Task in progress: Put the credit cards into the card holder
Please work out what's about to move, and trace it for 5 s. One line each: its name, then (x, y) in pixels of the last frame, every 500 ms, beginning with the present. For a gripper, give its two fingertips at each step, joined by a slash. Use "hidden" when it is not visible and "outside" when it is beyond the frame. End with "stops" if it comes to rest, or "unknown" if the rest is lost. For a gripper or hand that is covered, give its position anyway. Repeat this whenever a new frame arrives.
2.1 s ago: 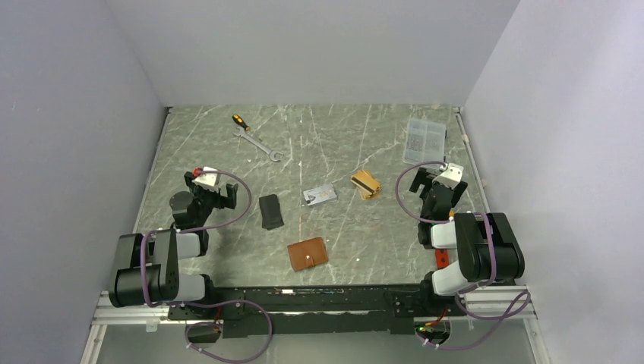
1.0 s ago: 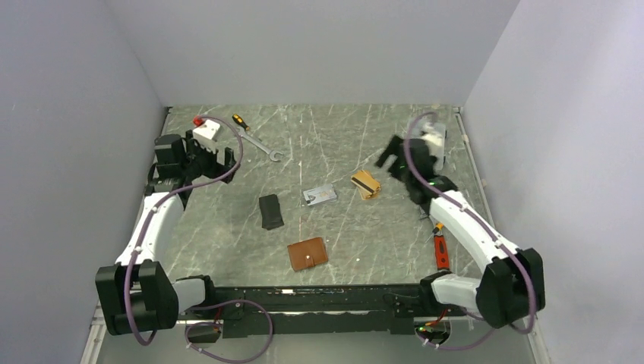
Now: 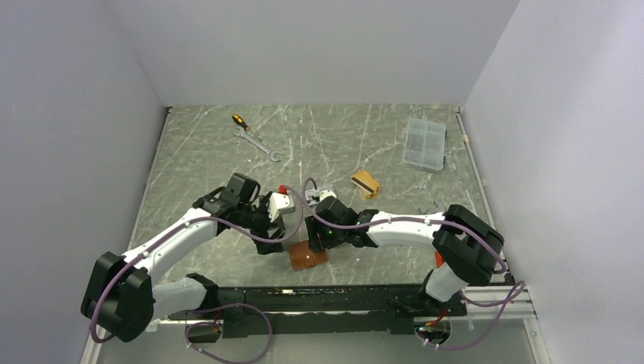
brown leather card holder: (308, 253) (307, 255) (318, 239) (311, 232) (302, 224) (302, 210) (304, 197) (302, 195) (299, 191) (303, 193) (313, 216)
robot's left gripper: (277, 225)/(283, 249) (274, 224)/(279, 250) (287, 216)/(288, 243) (298, 209)/(294, 237) (298, 222)/(298, 222) (299, 201)/(299, 201) (301, 193)/(301, 193) (302, 193)/(302, 193) (300, 190)/(300, 190) (300, 194)/(300, 194) (307, 209)/(307, 209)
robot's right gripper: (310, 246)/(326, 240) (318, 242)/(318, 242) (320, 230)/(321, 230) (310, 223)/(311, 223) (307, 217)/(307, 217) (320, 189)/(342, 176) (307, 203)/(331, 188) (310, 195)/(315, 192) (309, 193)/(310, 192) (332, 186)/(332, 186) (346, 197)/(361, 195)

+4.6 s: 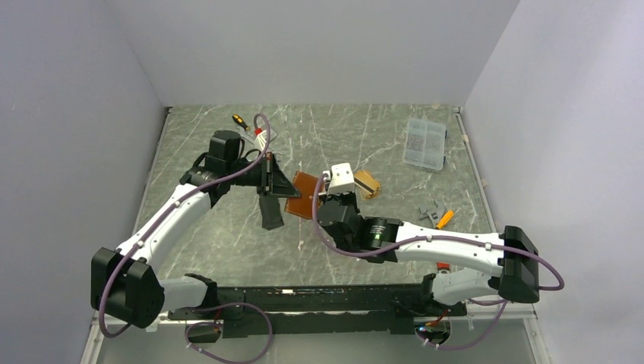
brown leather card holder: (304, 195) (316, 222) (322, 239) (319, 242) stops
black credit card: (270, 209) (270, 209) (270, 209) (270, 209) (270, 209) (270, 209) (270, 210) (272, 210) (270, 208) (271, 201) (274, 194)
robot's left gripper: (300, 194)/(300, 194) (311, 219)/(311, 219) (310, 236)/(317, 241) (288, 193)/(303, 207) (249, 196)/(269, 198) (255, 207)/(271, 205) (262, 203)/(273, 202) (266, 202)/(268, 202) (265, 201)/(266, 200) (268, 194)/(268, 194) (270, 182)/(270, 182)
robot's right gripper: (335, 187)/(336, 187) (354, 200)/(369, 199) (371, 201)/(385, 202) (348, 200)/(363, 199) (298, 191)/(312, 189) (282, 197)/(294, 195) (280, 208)/(291, 206) (280, 206)/(291, 205) (278, 205)/(289, 205) (283, 201)/(292, 202) (277, 192)/(283, 193)

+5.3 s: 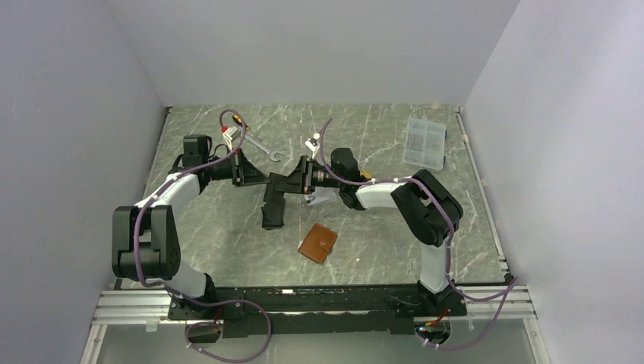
black credit card: (275, 188) (276, 186) (271, 190) (266, 195) (268, 197) (269, 194) (282, 195) (307, 228) (318, 240) (326, 240) (333, 239)
robot's left gripper: (270, 180)/(270, 180) (269, 183)/(271, 180) (271, 185)/(272, 183) (271, 181)/(271, 180) (272, 183)/(272, 183) (272, 180)/(272, 180) (268, 178)/(270, 177) (264, 191)/(273, 200) (264, 204)/(273, 217) stops
robot's right gripper: (276, 188)/(279, 190) (276, 186)/(276, 186) (275, 186)/(275, 186) (267, 192)/(267, 192) (269, 193)/(269, 193) (267, 192)/(268, 193) (278, 198)/(278, 198) (314, 242)/(314, 241) (316, 241)/(316, 241) (323, 243)/(324, 243) (332, 240)/(332, 240)

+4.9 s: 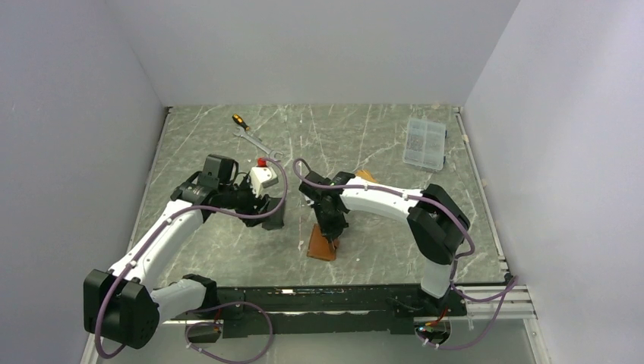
black credit card: (332, 239) (342, 237) (355, 248) (352, 249) (349, 246) (349, 247) (349, 247) (350, 247) (350, 247) (352, 247) (356, 250)
robot's left gripper: (262, 204)/(270, 218) (262, 205)/(270, 220) (269, 205)/(276, 221) (289, 216)/(295, 238) (316, 225)/(325, 248) (328, 222)/(336, 247) (329, 221)/(335, 246) (328, 215)/(332, 241) (318, 196)/(323, 220) (303, 197)/(309, 214) (306, 217)/(308, 219)
robot's right gripper: (330, 240)/(331, 240) (340, 239)/(341, 239) (354, 245)/(355, 245) (352, 248)/(353, 248) (348, 247)/(348, 247) (349, 248)/(349, 248) (350, 249)/(350, 249) stops

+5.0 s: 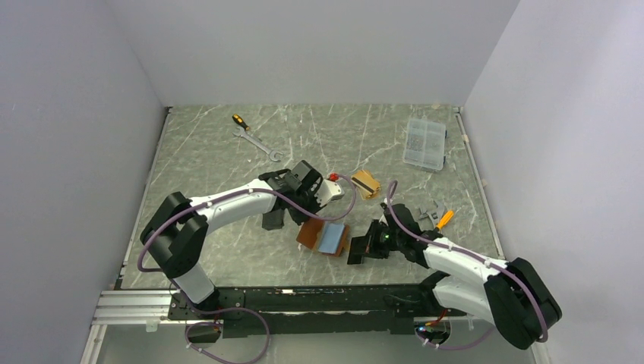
black credit card: (356, 250) (354, 244) (340, 242) (328, 238) (323, 236) (321, 241) (324, 242) (341, 248) (347, 254) (351, 262) (350, 265)
robot's left gripper: (307, 218)/(308, 220) (309, 218)/(309, 219) (308, 219)/(310, 223) (305, 220)/(308, 226) (304, 218)/(309, 225) (304, 226)/(309, 231) (309, 230)/(310, 231) stops
robot's right gripper: (354, 251)/(354, 251) (354, 236)/(354, 236) (337, 247)/(337, 247) (324, 238)/(324, 238) (319, 238)/(320, 238) (318, 243)/(318, 243) (319, 243)/(319, 243) (340, 248)/(340, 248) (345, 256)/(345, 256) (347, 264)/(347, 264) (346, 267)/(346, 267)

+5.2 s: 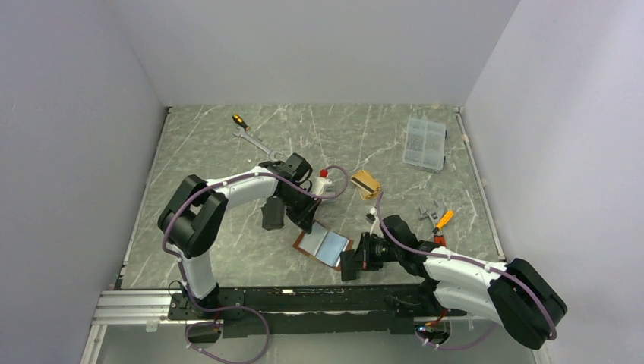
black credit card: (349, 265) (344, 259) (339, 252) (333, 247) (329, 247) (332, 253) (326, 243) (321, 245) (321, 249) (322, 252) (324, 254)
robot's left gripper: (311, 232)/(311, 232) (311, 233)/(311, 233) (311, 233)/(311, 233) (312, 233)/(312, 233) (311, 234)/(311, 234) (304, 225)/(308, 231) (296, 227)/(298, 232) (293, 237)/(295, 241) (297, 238)/(296, 244) (302, 220)/(286, 248) (310, 225)/(297, 250)
robot's right gripper: (346, 266)/(346, 266) (344, 262)/(344, 262) (335, 252)/(336, 252) (329, 247)/(329, 247) (324, 249)/(324, 249) (328, 256)/(329, 256) (322, 245)/(323, 245) (317, 248)/(317, 248) (317, 252)/(318, 252) (320, 256)/(320, 256) (322, 257)/(322, 257)

